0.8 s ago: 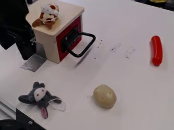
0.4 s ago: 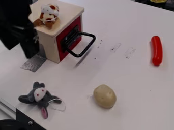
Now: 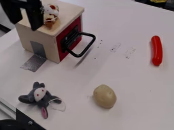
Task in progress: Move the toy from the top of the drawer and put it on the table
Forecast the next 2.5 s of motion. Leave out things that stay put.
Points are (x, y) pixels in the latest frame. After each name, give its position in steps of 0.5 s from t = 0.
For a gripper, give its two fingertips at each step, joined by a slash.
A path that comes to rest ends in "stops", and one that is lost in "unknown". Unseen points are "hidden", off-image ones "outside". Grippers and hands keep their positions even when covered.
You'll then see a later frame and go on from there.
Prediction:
brown and white plush toy: (48, 16) (48, 16) (49, 17) (53, 17) (79, 24) (103, 36)
black robot gripper: (15, 24)/(34, 30) (25, 6)/(45, 13) (38, 10)/(56, 16) (46, 18)/(58, 21) (72, 27)/(82, 30) (95, 38)/(109, 43)

